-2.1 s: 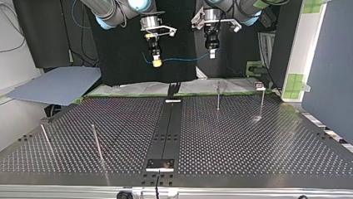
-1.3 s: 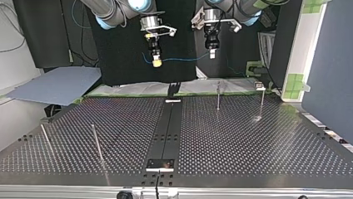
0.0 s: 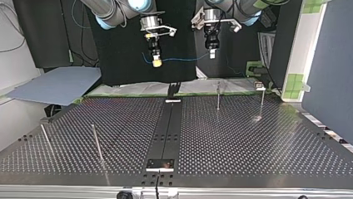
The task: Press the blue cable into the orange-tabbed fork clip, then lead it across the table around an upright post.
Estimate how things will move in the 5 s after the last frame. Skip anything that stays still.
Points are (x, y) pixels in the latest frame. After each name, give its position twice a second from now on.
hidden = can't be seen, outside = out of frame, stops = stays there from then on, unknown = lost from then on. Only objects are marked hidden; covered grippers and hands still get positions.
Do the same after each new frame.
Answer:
blue cable: (181, 59) (181, 59) (181, 59) (181, 55) (184, 54) (186, 53) (187, 58) (189, 64) (193, 70) (194, 73) (194, 76)
robot's left gripper: (213, 58) (213, 58) (212, 58) (213, 58) (217, 53) (224, 54) (226, 60) (231, 63) (231, 67) (229, 69) (228, 73)
robot's right gripper: (158, 63) (158, 63) (158, 63) (159, 58) (159, 58) (159, 58) (158, 61) (158, 69) (164, 73) (166, 77) (166, 79)

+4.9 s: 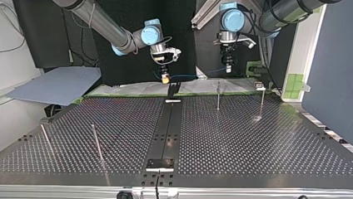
blue cable: (195, 75) (191, 76) (190, 80) (191, 80) (193, 81) (193, 82) (193, 82) (193, 82) (191, 82) (190, 82) (191, 88)
robot's left gripper: (229, 71) (226, 76) (226, 74) (228, 81) (232, 84) (234, 85) (234, 84) (233, 84) (231, 85) (233, 92) (235, 95)
robot's right gripper: (167, 80) (162, 79) (161, 82) (163, 83) (162, 83) (162, 83) (162, 83) (162, 83) (159, 84) (156, 85) (152, 90)

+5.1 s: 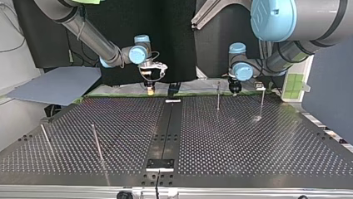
robot's left gripper: (235, 95) (238, 95) (235, 89) (231, 85) (230, 82) (226, 75) (225, 79) (222, 81) stops

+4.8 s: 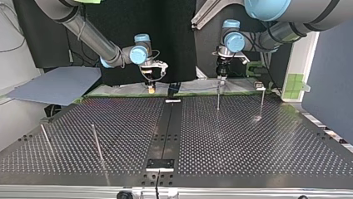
blue cable: (190, 90) (190, 90) (189, 90) (189, 90) (188, 90) (186, 90) (184, 90) (181, 90) stops
robot's left gripper: (221, 81) (222, 80) (222, 79) (220, 78) (216, 80) (214, 84) (212, 87) (208, 90) (206, 92) stops

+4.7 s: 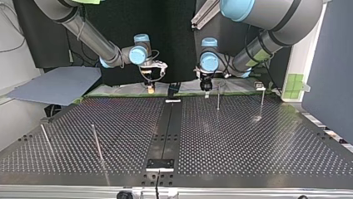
blue cable: (180, 90) (180, 90) (180, 90) (178, 91) (177, 92) (174, 96) (173, 104) (170, 112) (166, 121) (160, 127) (154, 132)
robot's left gripper: (206, 95) (207, 95) (208, 94) (206, 95) (205, 95) (201, 99) (203, 105) (203, 115) (204, 128) (202, 137) (201, 147)
robot's right gripper: (152, 89) (152, 89) (152, 89) (152, 89) (151, 89) (149, 96) (146, 103) (142, 112) (134, 121) (123, 127) (115, 129)

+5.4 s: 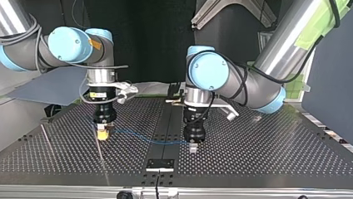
blue cable: (146, 139) (131, 142) (115, 145) (104, 147) (95, 147) (82, 146) (81, 144) (86, 141) (91, 142) (94, 143) (94, 141)
robot's left gripper: (194, 151) (178, 158) (163, 158) (153, 163) (148, 164) (132, 160) (130, 156) (129, 150) (131, 145) (133, 141) (130, 139)
robot's right gripper: (105, 133) (92, 136) (74, 138) (63, 138) (51, 139) (40, 139) (39, 136) (49, 133) (60, 129) (68, 126) (78, 119)

